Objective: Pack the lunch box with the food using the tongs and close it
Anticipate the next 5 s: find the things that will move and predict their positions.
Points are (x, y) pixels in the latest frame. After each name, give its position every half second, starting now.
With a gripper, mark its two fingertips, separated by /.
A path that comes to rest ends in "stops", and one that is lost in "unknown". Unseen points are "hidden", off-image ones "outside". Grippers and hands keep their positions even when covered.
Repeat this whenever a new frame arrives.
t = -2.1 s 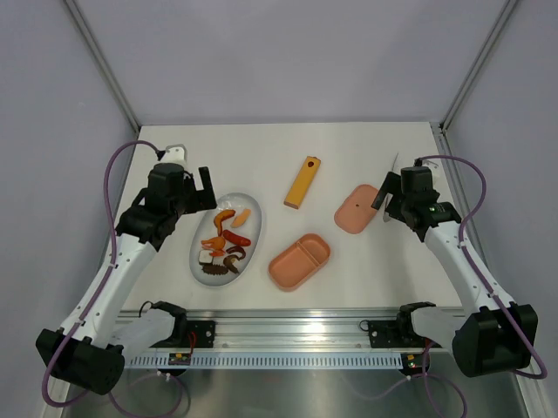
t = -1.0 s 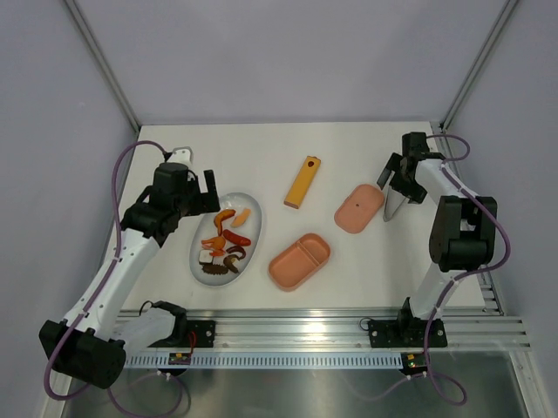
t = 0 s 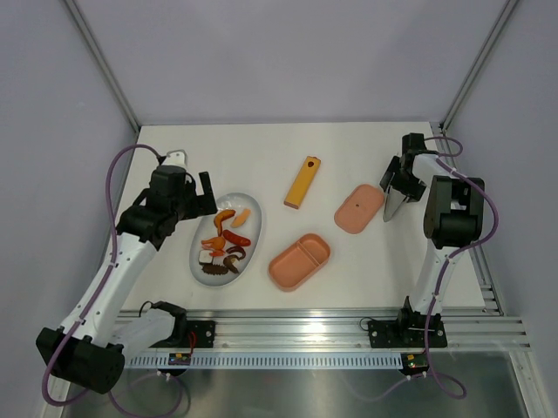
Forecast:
metal tongs: (398, 188) (399, 188) (400, 183) (396, 180) (383, 188) (379, 184) (369, 184) (360, 184) (346, 188) (306, 204) (270, 221)
left gripper: (145, 190)/(203, 172) (144, 192)/(202, 173) (144, 192)/(203, 174) (144, 191)/(204, 174) (146, 190)/(206, 174) (147, 189)/(207, 174) (148, 188)/(207, 174) (148, 188)/(208, 174) (148, 187)/(206, 174) (142, 182)/(196, 169) (125, 178)/(180, 162)
right gripper: (383, 188)/(411, 201) (390, 188)/(405, 195) (396, 184)/(403, 187) (392, 180)/(399, 182) (379, 190)/(387, 191) (374, 185)/(384, 187) (363, 186)/(375, 188) (354, 186)/(365, 186) (340, 190)/(350, 185) (300, 208)/(309, 199) (265, 229)/(271, 216)

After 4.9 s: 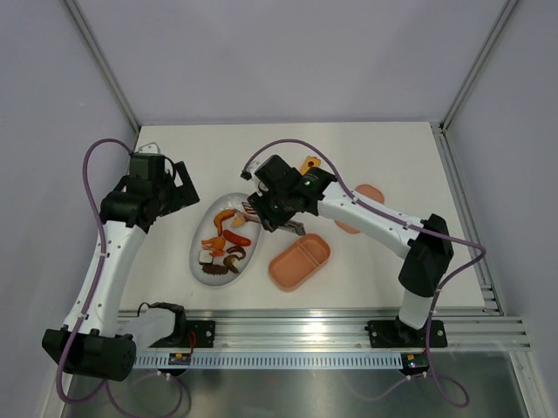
metal tongs: (271, 220) (263, 230) (260, 234) (259, 238) (261, 241) (262, 236) (268, 231) (291, 240) (314, 257) (320, 264) (320, 266)
red sausage: (236, 238) (236, 238) (236, 238) (237, 237) (239, 236) (242, 237) (244, 228) (268, 233) (292, 250) (298, 260) (299, 263)
right gripper: (266, 227)/(272, 215) (258, 239)/(263, 224) (256, 243)/(259, 228) (255, 246)/(258, 232) (258, 247)/(262, 236) (261, 242)/(263, 232) (267, 237)/(271, 227) (290, 247)/(294, 236) (312, 263)/(317, 252) (317, 271)/(322, 259) (318, 273)/(323, 261)

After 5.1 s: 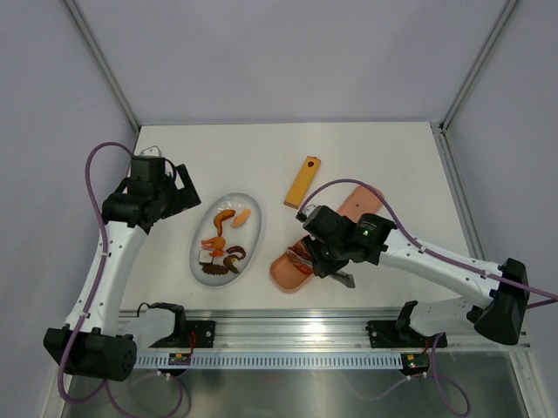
metal tongs: (320, 266) (319, 266) (320, 265) (319, 266) (317, 269) (315, 269) (313, 270) (291, 251) (266, 228) (261, 225) (267, 230)
red sausage: (299, 263) (300, 261) (301, 258) (300, 257) (296, 261) (289, 264) (282, 267) (288, 271) (293, 274) stops
left gripper: (126, 179)/(181, 165) (127, 180)/(182, 166) (128, 183)/(183, 169) (129, 186)/(183, 173) stops
right gripper: (317, 273)/(323, 261) (316, 271)/(323, 261) (316, 269)/(323, 261) (314, 268)/(323, 262) (310, 271)/(320, 264) (308, 272)/(318, 264) (305, 273)/(316, 265) (284, 254)/(295, 245) (260, 232)/(270, 223) (256, 228)/(265, 220) (260, 233)/(271, 226)

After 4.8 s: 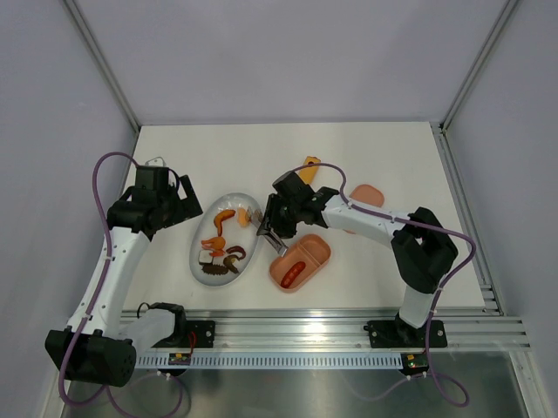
metal tongs: (266, 231) (266, 230) (262, 231) (260, 235) (259, 235) (261, 234) (265, 233) (292, 242) (325, 258) (347, 273) (344, 273)
light orange food slice: (242, 218) (243, 218) (242, 219) (239, 219) (238, 218) (238, 216) (240, 214) (261, 219) (290, 232) (317, 246) (317, 249)
right gripper: (260, 233)/(270, 226) (259, 233)/(271, 226) (256, 236)/(267, 228) (255, 241)/(266, 234) (255, 240)/(264, 234) (257, 239)/(266, 234) (261, 238)/(270, 233) (287, 246)/(296, 241) (320, 262)/(330, 256) (342, 277)/(351, 271) (339, 278)/(349, 272)

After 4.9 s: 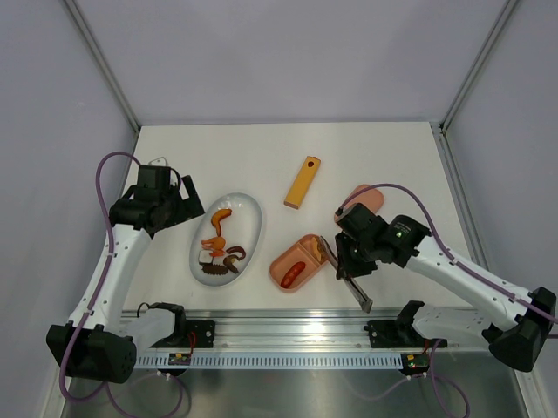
metal tongs: (344, 273) (342, 273) (344, 274) (342, 261) (318, 242) (282, 244) (264, 248) (262, 249) (258, 248) (261, 245) (262, 245)
right gripper: (339, 278)/(349, 273) (337, 278)/(347, 271) (336, 277)/(349, 269) (336, 267)/(345, 256) (313, 248)/(322, 237) (278, 251)/(284, 237) (260, 256)/(264, 241) (259, 256)/(263, 242) stops

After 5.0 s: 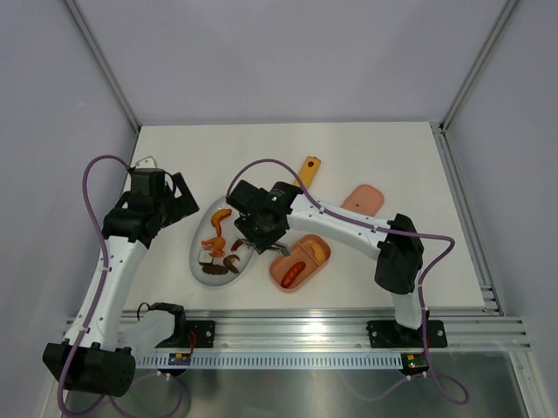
metal tongs: (262, 245) (262, 245) (258, 246) (249, 243) (249, 238) (250, 226) (255, 244) (259, 251) (259, 247) (253, 247) (250, 248)
dark red curled tentacle: (241, 244) (241, 244) (240, 245) (230, 236) (229, 235) (229, 235) (228, 244) (228, 249) stops
right gripper: (259, 252)/(263, 239) (260, 253)/(263, 239) (259, 254)/(263, 242) (249, 252)/(255, 239) (247, 246)/(254, 233) (247, 233)/(256, 222) (252, 251)/(260, 240) (255, 257)/(263, 245) (255, 255)/(262, 241) (251, 256)/(255, 240) (248, 256)/(252, 241)

